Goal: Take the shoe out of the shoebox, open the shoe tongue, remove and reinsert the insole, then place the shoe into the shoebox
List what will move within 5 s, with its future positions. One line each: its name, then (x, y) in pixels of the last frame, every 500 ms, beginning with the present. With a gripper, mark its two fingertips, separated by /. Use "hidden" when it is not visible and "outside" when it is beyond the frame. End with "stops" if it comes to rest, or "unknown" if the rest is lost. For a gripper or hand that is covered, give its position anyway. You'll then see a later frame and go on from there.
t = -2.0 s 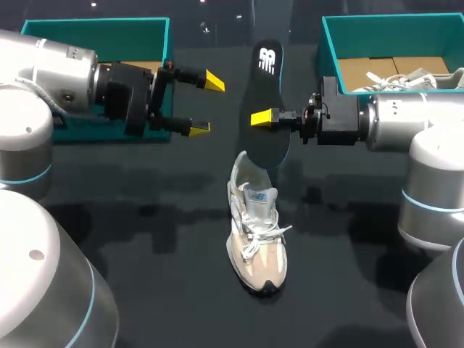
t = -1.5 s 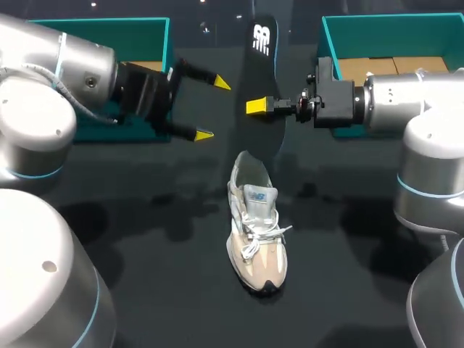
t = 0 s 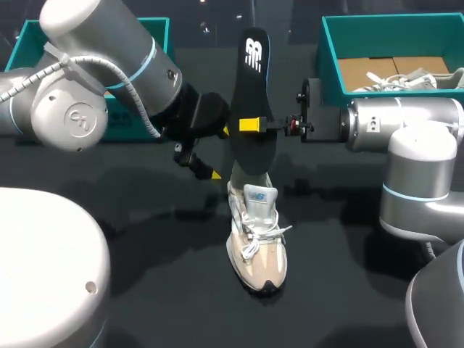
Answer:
black insole: (252, 105) (248, 107) (247, 109) (249, 110) (251, 111) (250, 111) (248, 113) (249, 117) (246, 121) (246, 124) (247, 128)
robot's left gripper: (224, 141)/(217, 178) (221, 149)/(214, 184) (222, 163)/(216, 197) (220, 167)/(215, 200) (225, 165)/(220, 197) stops
robot's right gripper: (239, 127)/(239, 127) (236, 125)/(236, 125) (231, 130)/(230, 129) (231, 131)/(231, 130) (237, 133)/(236, 132) (234, 135)/(233, 135) (236, 137)/(235, 137) (236, 141)/(236, 141) (233, 145)/(232, 144) (237, 153)/(237, 152) (234, 158)/(234, 157)

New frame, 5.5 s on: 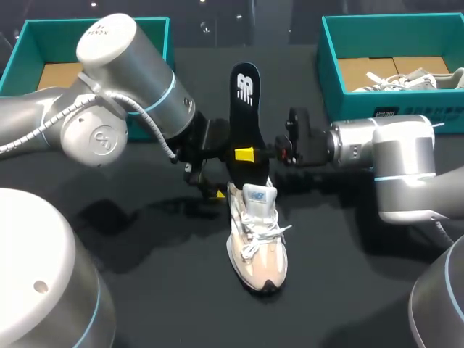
black insole: (247, 131) (246, 129) (248, 139) (250, 152) (250, 160) (250, 162) (249, 159) (252, 161) (253, 180) (256, 183) (256, 188)
robot's right gripper: (235, 157)/(235, 156) (233, 152)/(233, 151) (237, 161)/(237, 161) (239, 174)/(239, 174) (241, 187)/(241, 186) (239, 184)/(238, 181) (237, 176)/(236, 172) (233, 161)/(233, 159) (238, 178)/(238, 178) (235, 181)/(234, 177) (239, 164)/(239, 161)

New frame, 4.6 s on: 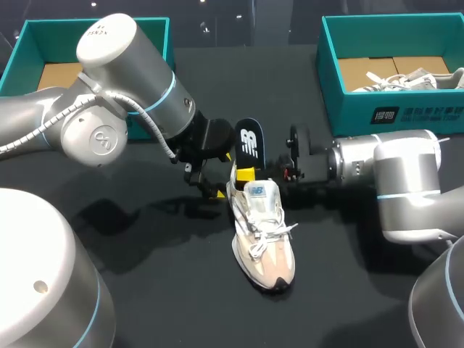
black insole: (256, 183) (256, 190) (257, 196) (257, 201) (257, 209) (259, 220) (259, 217) (260, 224) (260, 221) stops
robot's left gripper: (226, 164)/(220, 197) (226, 164)/(220, 197) (226, 164)/(220, 197) (226, 164)/(220, 197) (226, 164)/(220, 197) (226, 164)/(220, 197) (226, 164)/(220, 197) (226, 165)/(220, 198) (211, 157)/(206, 190) (196, 149)/(191, 182) (185, 136)/(173, 168)
robot's right gripper: (235, 178)/(235, 174) (240, 162)/(240, 161) (241, 182)/(241, 182) (238, 175)/(238, 170) (240, 169)/(240, 169) (241, 184)/(240, 181) (241, 172)/(240, 170) (239, 182)/(239, 181) (245, 178)/(246, 172) (261, 172)/(263, 168) (287, 162)/(292, 159)

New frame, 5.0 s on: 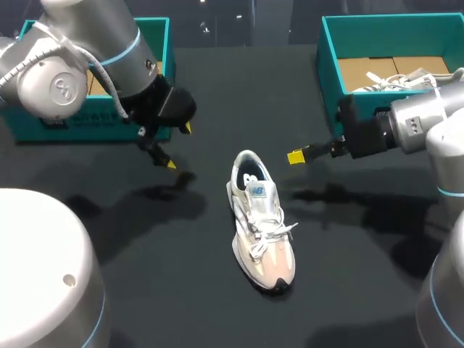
robot's left gripper: (185, 136)/(173, 168) (164, 113)/(146, 143) (143, 95)/(119, 122) stops
robot's right gripper: (287, 162)/(292, 159) (306, 140)/(314, 138) (302, 142)/(303, 142) (294, 142)/(294, 142) (257, 150)/(257, 150) (245, 150)/(245, 150) (239, 159)/(239, 159) (245, 171)/(245, 171) (248, 182)/(248, 182) (248, 184)/(248, 184) (252, 177)/(252, 177)

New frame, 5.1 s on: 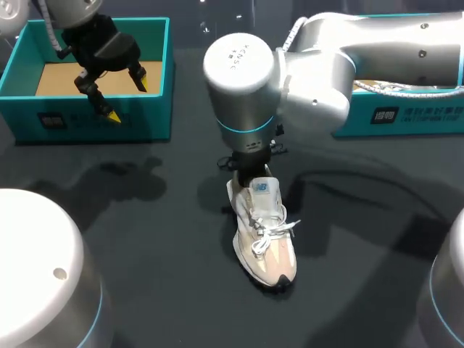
robot's right gripper: (253, 178)/(254, 178) (254, 191)/(254, 191) (254, 187)/(254, 187) (249, 194)/(263, 191) (236, 199)/(272, 190) (238, 200)/(274, 192) (240, 200)/(274, 193) (239, 205)/(273, 195) (256, 219)/(274, 214) (259, 209)/(269, 206) (256, 201)/(264, 198)

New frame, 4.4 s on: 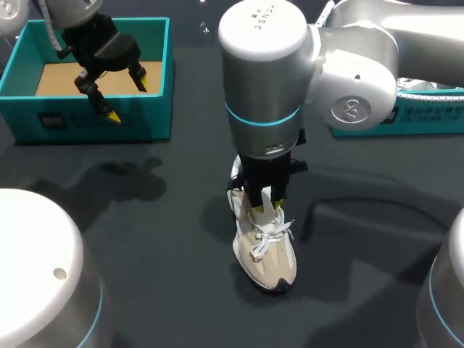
black insole: hidden hidden hidden (261, 228) (261, 228) (261, 228) (261, 228) (261, 228) (264, 224) (270, 217) (274, 212)
white and beige sneaker: (261, 221) (261, 221) (261, 221) (261, 221) (261, 221) (261, 221) (261, 221) (261, 221) (264, 217) (270, 210) (274, 204)
robot's right gripper: (260, 212)/(270, 209) (256, 201)/(264, 198) (252, 196)/(261, 192) (246, 184)/(260, 169) (248, 188)/(257, 153) (256, 174)/(245, 140) (256, 175)/(242, 145) (249, 173)/(239, 152) (247, 177)/(241, 160) (244, 174)/(242, 169) (261, 148)/(259, 142)

